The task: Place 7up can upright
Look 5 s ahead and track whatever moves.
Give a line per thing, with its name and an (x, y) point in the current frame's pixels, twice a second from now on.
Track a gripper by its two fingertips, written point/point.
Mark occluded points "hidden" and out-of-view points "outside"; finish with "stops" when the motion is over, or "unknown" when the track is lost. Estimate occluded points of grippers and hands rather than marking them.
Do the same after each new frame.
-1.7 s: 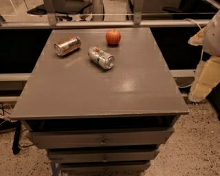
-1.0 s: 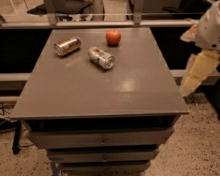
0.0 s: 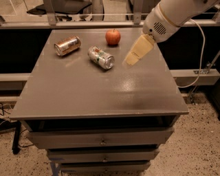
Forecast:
silver and green 7up can: (101, 58) (101, 58) (101, 58) (101, 58) (101, 58) (101, 58) (101, 58) (101, 58) (101, 58) (101, 57) (101, 52)
robot gripper: (125, 66)/(143, 33) (124, 65)/(142, 32) (113, 60)/(133, 30) (99, 53)/(121, 26) (90, 50)/(111, 26) (83, 51)/(103, 28) (82, 56)/(102, 34) (83, 61)/(101, 39) (86, 63)/(101, 45) (89, 61)/(99, 49) (90, 54)/(98, 44)

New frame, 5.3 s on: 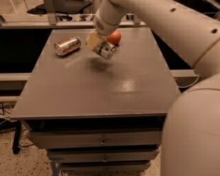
silver and green 7up can: (101, 48) (102, 49) (104, 51) (121, 51) (131, 51) (132, 51) (133, 51) (135, 52) (137, 56) (140, 57) (144, 57)
robot gripper: (89, 49)/(98, 39) (91, 47)/(98, 37) (95, 47)/(102, 38) (114, 47)/(119, 39) (125, 47)/(129, 39) (127, 47)/(131, 39) (129, 47)/(132, 40) (132, 50)/(135, 42) (135, 55)/(138, 46) (139, 57)/(142, 47) (144, 58)/(148, 48)

